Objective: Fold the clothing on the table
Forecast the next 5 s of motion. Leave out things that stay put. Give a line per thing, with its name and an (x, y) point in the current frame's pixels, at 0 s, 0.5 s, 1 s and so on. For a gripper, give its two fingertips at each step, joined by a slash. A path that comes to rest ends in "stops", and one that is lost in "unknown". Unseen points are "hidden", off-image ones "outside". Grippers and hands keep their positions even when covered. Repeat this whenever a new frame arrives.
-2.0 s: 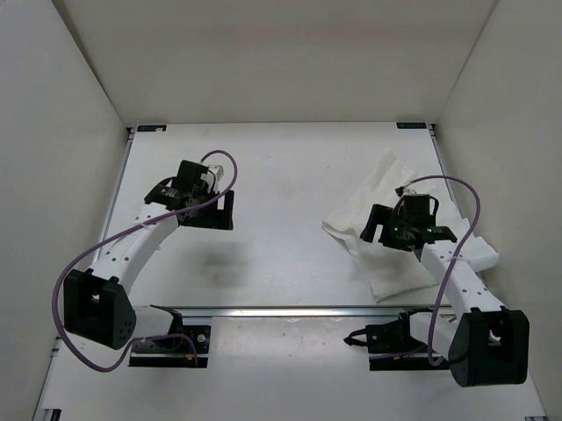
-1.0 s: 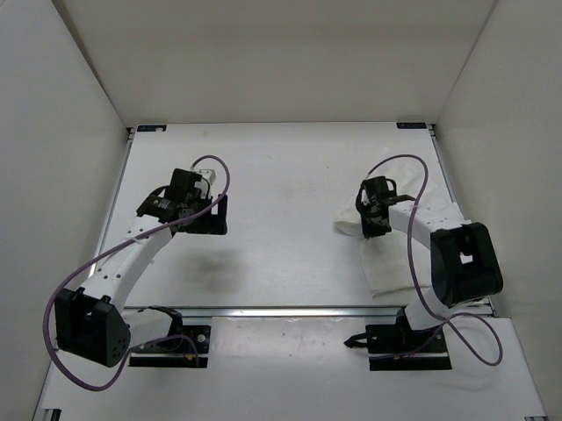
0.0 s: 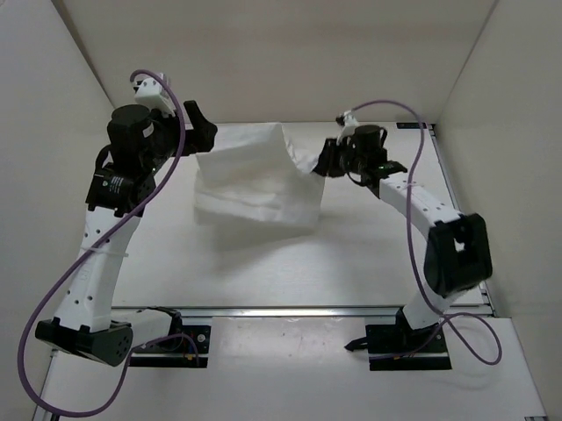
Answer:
white pleated skirt: (257, 179) (268, 211) (268, 211) (268, 213) (269, 221) (268, 229) (266, 230) (267, 234) (284, 246) stops
robot's left gripper: (186, 123)/(220, 120) (233, 173)/(262, 177) (255, 209)/(255, 209) (255, 232)/(255, 232) (265, 254)/(265, 254) (273, 247)/(273, 247) (255, 220)/(255, 220) (236, 230)/(236, 230) (247, 261)/(247, 261) (252, 226)/(253, 226) (271, 227)/(272, 227)
robot's right gripper: (311, 168)/(314, 168) (322, 206)/(343, 204) (310, 218)/(310, 218) (298, 214)/(298, 214) (306, 222)/(306, 222) (313, 202)/(313, 202) (294, 222)/(294, 222) (303, 248)/(303, 248) (344, 243)/(344, 243) (334, 205)/(334, 205) (316, 213)/(316, 213)

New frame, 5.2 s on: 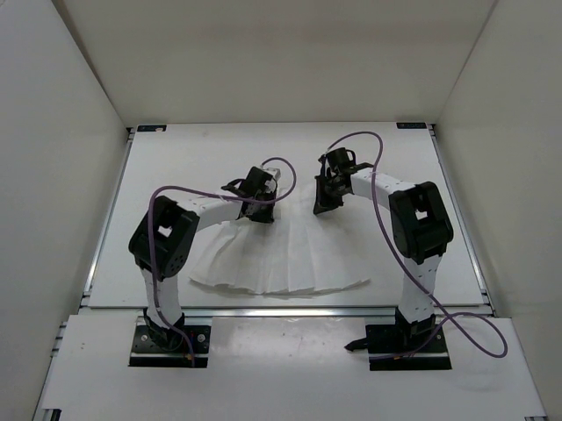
white pleated skirt: (283, 247) (278, 238) (278, 238) (280, 237) (288, 231) (294, 227) (294, 227) (294, 227) (294, 227) (294, 227) (289, 224)
robot's left gripper: (270, 220)/(270, 220) (234, 181)/(235, 181) (242, 203)/(253, 203) (245, 242)/(245, 242) (266, 242)/(266, 242) (247, 209)/(272, 210) (232, 205)/(258, 207) (231, 204)/(257, 208) (233, 181)/(257, 179) (250, 178)/(269, 176) (258, 176)/(258, 176)
robot's right gripper: (315, 212)/(315, 212) (320, 209)/(320, 209) (323, 198)/(326, 198) (323, 240)/(323, 240) (340, 231)/(340, 231) (345, 174)/(367, 177) (339, 187)/(365, 189) (340, 196)/(365, 198) (334, 176)/(356, 178) (329, 174)/(347, 176) (332, 177)/(332, 177)

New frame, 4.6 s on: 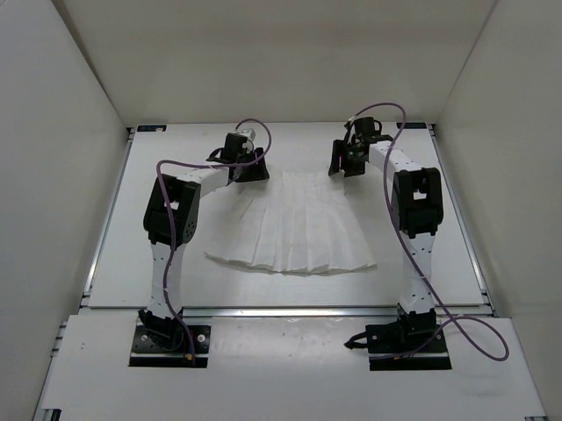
white pleated skirt: (294, 227) (287, 223) (289, 153) (287, 178) (283, 251) (284, 259) (284, 259) (285, 250) (290, 232) (297, 210) (297, 210)
robot's left gripper: (251, 179)/(267, 177) (257, 170)/(257, 170) (248, 83)/(248, 83) (243, 240)/(243, 240) (233, 230)/(233, 230) (231, 231)/(242, 231) (232, 196)/(240, 196) (239, 251)/(239, 251) (256, 222)/(256, 222) (250, 195)/(272, 194) (228, 205)/(253, 207)
robot's right gripper: (331, 175)/(343, 176) (332, 173)/(332, 173) (353, 70)/(353, 70) (338, 235)/(338, 235) (323, 219)/(323, 219) (327, 233)/(332, 234) (316, 220)/(316, 220) (323, 266)/(323, 266) (330, 225)/(330, 225) (343, 203)/(360, 205) (351, 231)/(375, 236)

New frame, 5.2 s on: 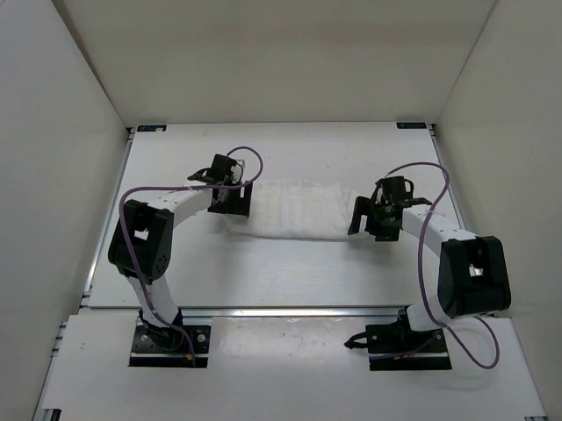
robot's left gripper: (224, 212)/(248, 214) (228, 208)/(244, 210) (240, 211)/(243, 212) (251, 208)/(253, 208) (276, 210)/(278, 210) (280, 214)/(282, 213) (255, 209)/(263, 206) (276, 170)/(276, 170) (288, 199)/(288, 199) (252, 196)/(252, 196) (271, 185)/(278, 185)
robot's right gripper: (349, 233)/(373, 238) (349, 227)/(368, 232) (352, 219)/(352, 219) (343, 171)/(343, 171) (294, 192)/(294, 192) (283, 209)/(285, 208) (294, 178)/(304, 175) (310, 207)/(310, 207) (307, 207)/(307, 207) (310, 208)/(310, 208) (310, 178)/(316, 178)

